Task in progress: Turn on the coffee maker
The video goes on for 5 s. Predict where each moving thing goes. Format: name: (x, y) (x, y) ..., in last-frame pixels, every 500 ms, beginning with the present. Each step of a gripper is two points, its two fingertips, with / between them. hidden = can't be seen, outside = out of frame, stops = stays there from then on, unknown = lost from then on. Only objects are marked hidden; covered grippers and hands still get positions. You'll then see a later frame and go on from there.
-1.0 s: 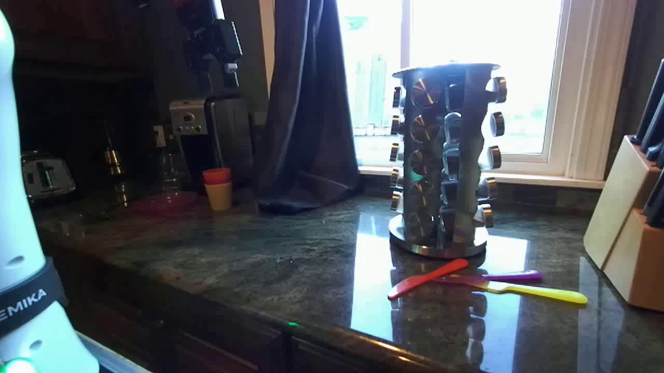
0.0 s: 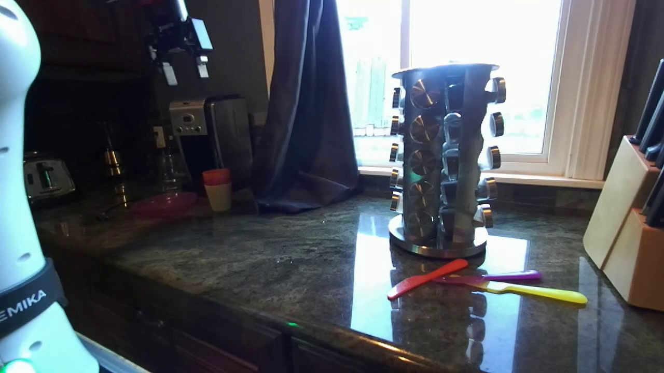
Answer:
black robot gripper: (172, 85)/(204, 78) (147, 87)/(176, 81) (141, 91)/(164, 86) (145, 95)/(160, 91) (150, 99)/(160, 97) (156, 105)/(161, 102) (164, 110)/(168, 108) (172, 116)/(176, 114) (179, 118)/(183, 116) (186, 120)/(190, 117) (191, 120)/(194, 117)

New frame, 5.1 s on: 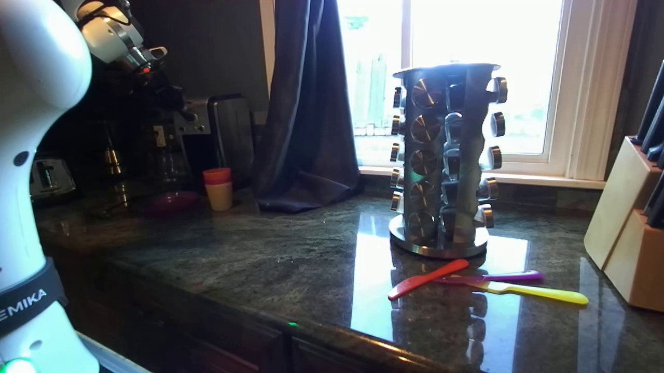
black robot gripper: (192, 120)/(195, 117) (194, 121)/(198, 118) (194, 120)/(198, 118) (194, 120)/(198, 118) (194, 120)/(199, 118) (198, 120)/(202, 117) (198, 120)/(202, 117) (190, 119)/(195, 116) (183, 118)/(187, 115) (177, 107)/(182, 104) (173, 91)/(177, 88)

